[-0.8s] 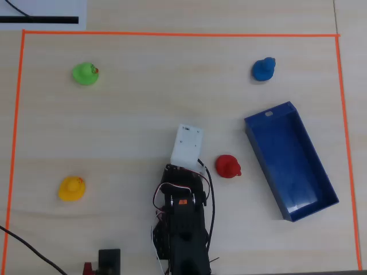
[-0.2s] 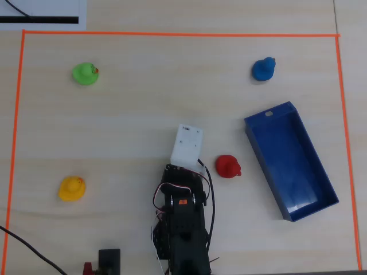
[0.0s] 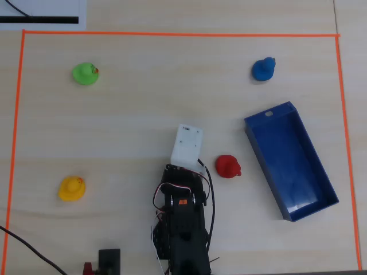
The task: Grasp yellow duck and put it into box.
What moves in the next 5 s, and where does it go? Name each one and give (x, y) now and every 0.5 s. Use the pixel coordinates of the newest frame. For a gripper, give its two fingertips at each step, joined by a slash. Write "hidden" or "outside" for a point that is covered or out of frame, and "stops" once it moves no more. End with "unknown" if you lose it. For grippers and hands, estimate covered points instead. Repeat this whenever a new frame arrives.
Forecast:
gripper: (179, 169)/(177, 169) (179, 169)/(177, 169) (179, 169)/(177, 169) (179, 169)/(178, 169) (183, 163)/(139, 155) (148, 167)/(98, 162) (118, 186)/(70, 181) (103, 193)/(56, 192) (91, 190)/(44, 191) (98, 186)/(54, 184) (100, 191)/(58, 188)

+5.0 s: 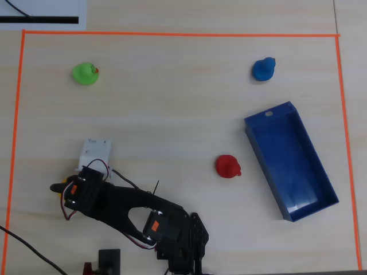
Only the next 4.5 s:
yellow rubber duck: (72, 188) (112, 148) (152, 108) (245, 103) (269, 127) (288, 147) stops
gripper: (100, 191)/(58, 188) (93, 191)/(89, 190) (134, 125)/(130, 123) (285, 120)/(283, 116) (299, 152)/(297, 149) (293, 154)/(283, 140) (267, 136)/(267, 135) (183, 164)/(183, 164) (181, 169)/(181, 169) (182, 169)/(181, 169)

